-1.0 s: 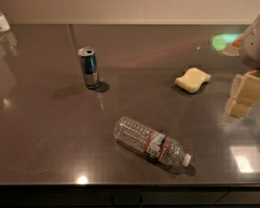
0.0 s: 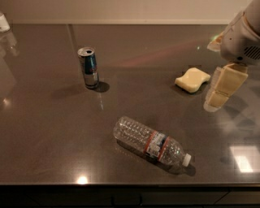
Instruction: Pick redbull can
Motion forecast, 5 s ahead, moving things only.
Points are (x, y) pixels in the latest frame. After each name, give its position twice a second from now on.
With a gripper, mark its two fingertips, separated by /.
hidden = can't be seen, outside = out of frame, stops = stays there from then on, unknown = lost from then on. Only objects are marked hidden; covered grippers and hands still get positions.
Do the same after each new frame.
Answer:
blue and silver Red Bull can: (89, 68) (89, 68) (89, 68) (89, 68) (89, 68) (89, 68) (89, 68) (89, 68) (89, 68) (88, 68) (86, 64)
robot gripper: (210, 109)/(208, 48) (199, 106)/(199, 47) (189, 104)/(192, 48) (148, 94)/(156, 49) (128, 88)/(139, 48) (113, 86)/(124, 49) (97, 85)/(109, 50) (88, 85)/(100, 50) (80, 82)/(90, 56) (80, 74)/(85, 62) (78, 70)/(83, 58)

